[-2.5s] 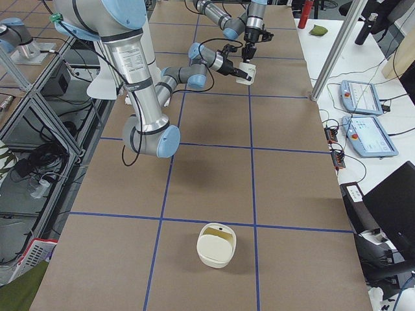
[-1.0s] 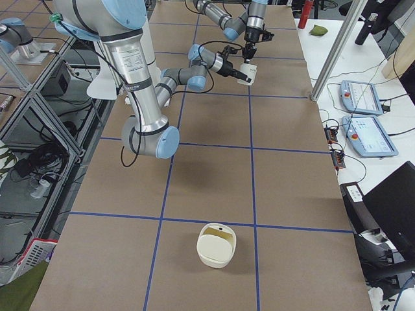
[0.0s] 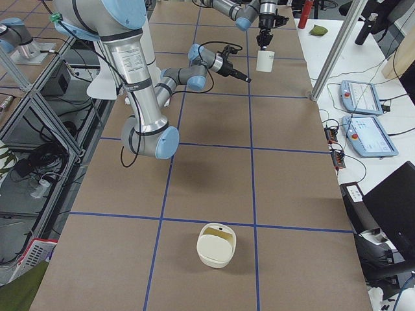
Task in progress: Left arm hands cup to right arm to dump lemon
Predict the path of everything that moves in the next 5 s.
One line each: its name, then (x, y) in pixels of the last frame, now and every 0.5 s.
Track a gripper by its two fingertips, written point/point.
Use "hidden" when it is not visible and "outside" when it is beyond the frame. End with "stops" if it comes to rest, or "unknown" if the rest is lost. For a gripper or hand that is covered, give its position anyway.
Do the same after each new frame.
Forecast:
white mug: (265, 62) (274, 50) (277, 39) (271, 32) (263, 26) (256, 21) (248, 24) (240, 29) (231, 34) stops
robot's left gripper: (262, 57)/(263, 56) (270, 47)/(271, 47) (274, 33)/(275, 33) (274, 28)/(274, 28) (279, 14)/(279, 14) (258, 11)/(258, 12) (241, 19)/(241, 19) (234, 23)/(234, 23) (231, 28)/(231, 28) (230, 27)/(229, 31) (234, 14)/(233, 20)
robot's right gripper: (242, 78)/(251, 82) (249, 82)/(257, 87) (260, 105)/(269, 113) (260, 121)/(266, 134) (258, 126)/(264, 140) (257, 129)/(261, 142) (254, 132)/(257, 147) (252, 135)/(256, 152) (250, 138)/(255, 155) (250, 139)/(254, 156) (250, 148)/(255, 166)

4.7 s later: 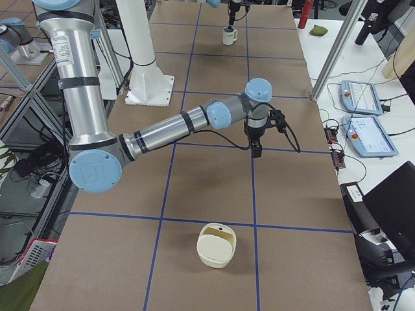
robot's left gripper: (230, 24)/(230, 29) (236, 8)/(235, 14) (237, 0)/(236, 6) outside/(236, 1) outside/(235, 1) outside/(235, 1) outside/(235, 1) outside/(234, 1) stops
robot's right gripper: (250, 140)/(255, 158) (248, 153)/(253, 171) (236, 174)/(240, 194) (230, 187)/(232, 208) (230, 189)/(228, 212) (227, 193)/(226, 216) (227, 197)/(227, 220) (226, 194)/(226, 218) (225, 193)/(224, 217) (226, 195)/(225, 219) (228, 200)/(228, 224)

